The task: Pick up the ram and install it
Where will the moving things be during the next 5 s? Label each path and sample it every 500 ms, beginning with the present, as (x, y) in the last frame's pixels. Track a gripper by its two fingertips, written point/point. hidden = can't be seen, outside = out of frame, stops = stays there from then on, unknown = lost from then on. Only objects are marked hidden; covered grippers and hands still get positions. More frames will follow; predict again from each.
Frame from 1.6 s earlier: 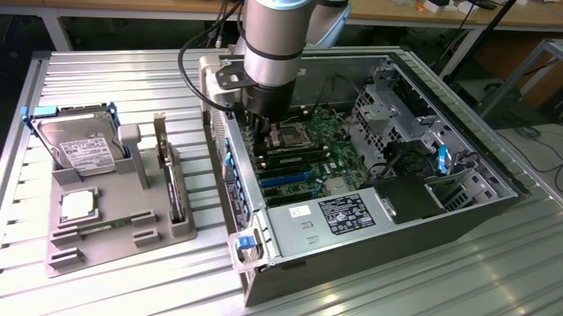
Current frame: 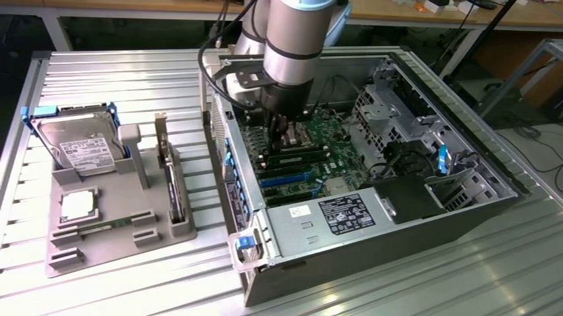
gripper: (272, 150)/(272, 151) (272, 154)/(272, 154) (271, 156)/(271, 156) (272, 156)/(272, 156) (286, 152)/(286, 152) (300, 150)/(300, 150) (313, 148)/(313, 148) (326, 138)/(326, 138) (331, 127)/(331, 127) stops

